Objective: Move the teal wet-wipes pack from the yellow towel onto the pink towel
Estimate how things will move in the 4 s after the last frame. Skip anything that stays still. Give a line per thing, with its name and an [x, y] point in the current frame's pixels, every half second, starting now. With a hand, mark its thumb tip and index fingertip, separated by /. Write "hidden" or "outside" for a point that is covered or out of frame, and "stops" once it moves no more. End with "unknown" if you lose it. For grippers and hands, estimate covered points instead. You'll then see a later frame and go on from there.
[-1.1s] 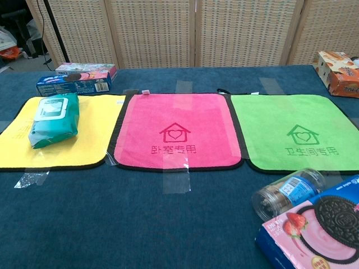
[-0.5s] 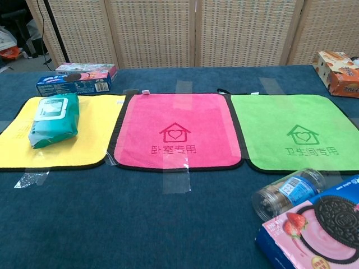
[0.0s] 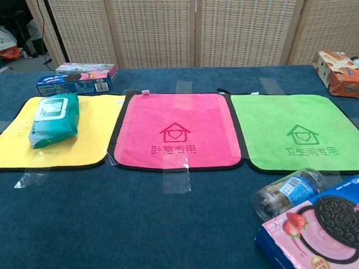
teal wet-wipes pack: [55, 120] [55, 120] [55, 120] [73, 120] [101, 123] [128, 124] [150, 126] [161, 127] [161, 127]
five-fingered robot hand: outside [16, 93]/[22, 83] [38, 99]/[36, 92] [70, 91]/[64, 86] [105, 91]/[96, 89] [139, 87]/[126, 90] [164, 90]/[145, 90] [147, 76]/[130, 86] [37, 30]/[32, 84]

